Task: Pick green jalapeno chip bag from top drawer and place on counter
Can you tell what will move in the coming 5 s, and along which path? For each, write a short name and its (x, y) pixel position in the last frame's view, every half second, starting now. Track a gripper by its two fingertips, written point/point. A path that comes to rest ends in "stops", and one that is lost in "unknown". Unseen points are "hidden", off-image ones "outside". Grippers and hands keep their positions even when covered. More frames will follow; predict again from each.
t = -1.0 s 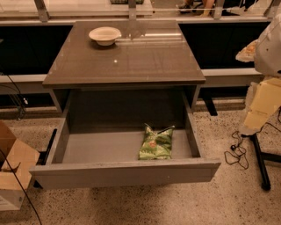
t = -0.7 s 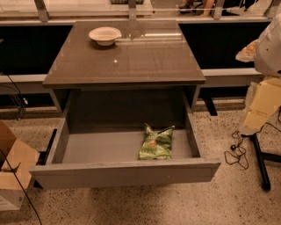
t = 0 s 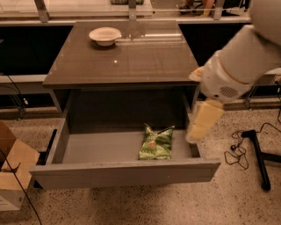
robot gripper: (191, 141)/(189, 130) (170, 139)/(168, 128) (166, 140)/(165, 130) (163, 144)/(162, 133) (160, 147)/(160, 136) (155, 150)/(155, 138) (145, 151)/(147, 139) (146, 155)/(148, 142) (151, 159)/(154, 144) (150, 158)/(152, 148) (153, 145)/(155, 139)

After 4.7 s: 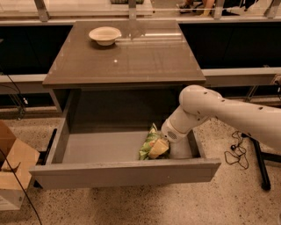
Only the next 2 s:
green jalapeno chip bag: (155, 145) (158, 135) (162, 111) (162, 79) (151, 48)
robot gripper: (150, 156)/(152, 149) (155, 140)/(156, 133) (161, 113)/(162, 107) (162, 81)/(163, 76) (150, 49)/(151, 45)

